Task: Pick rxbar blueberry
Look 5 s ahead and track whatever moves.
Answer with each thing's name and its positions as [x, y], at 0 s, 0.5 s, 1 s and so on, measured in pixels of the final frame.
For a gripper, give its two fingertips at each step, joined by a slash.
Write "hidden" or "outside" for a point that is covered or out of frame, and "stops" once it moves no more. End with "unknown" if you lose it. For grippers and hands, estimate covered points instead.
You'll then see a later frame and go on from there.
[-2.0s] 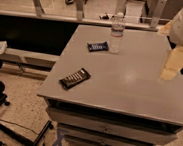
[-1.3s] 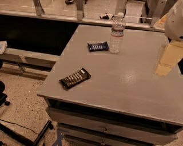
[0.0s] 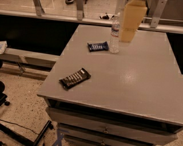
robot gripper: [124, 45]/[122, 0] [112, 34]/[112, 0] [101, 31]/[102, 2] [93, 33]/[94, 7] [88, 37]/[90, 16] [87, 40]/[89, 20] [87, 42]/[89, 23] [86, 42]/[89, 24] stops

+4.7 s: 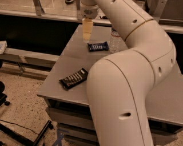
robot gripper: [86, 42]/[89, 25] [86, 42]/[89, 25] [86, 44]/[89, 26] [86, 46]/[89, 28] [88, 49]/[91, 32] [90, 54]/[93, 36] [91, 57]/[95, 39] [93, 58]/[96, 40] [94, 58]/[97, 40] [94, 56]/[97, 42] [95, 51]/[97, 44]

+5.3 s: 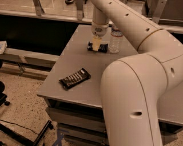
blue rxbar blueberry snack bar: [98, 47] [98, 48] [98, 48] [100, 52] [102, 56] [104, 59] [106, 60] [108, 60] [111, 62] [115, 64] [118, 65]
robot gripper: [95, 51]/[97, 44] [95, 51]/[97, 45] [95, 52]/[96, 46] [97, 56]/[99, 49] [99, 60]/[101, 53] [101, 63]/[103, 56] [104, 64]/[106, 57] [105, 65]/[107, 57] [108, 67]/[111, 59] [112, 69]/[114, 61] [115, 70]/[118, 62]

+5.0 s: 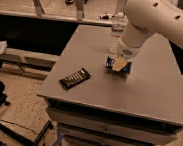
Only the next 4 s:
blue rxbar blueberry snack bar: [118, 65] [123, 67] [128, 68] [132, 68] [134, 70] [134, 70] [135, 68] [138, 64] [140, 60]
robot gripper: [115, 70]/[118, 62] [120, 72]/[122, 63] [124, 73]/[127, 64] [128, 74]/[131, 65] [130, 75]/[133, 66] [130, 75]/[133, 66] [131, 73]/[135, 64] [133, 70]/[137, 60] [136, 66]/[140, 56]

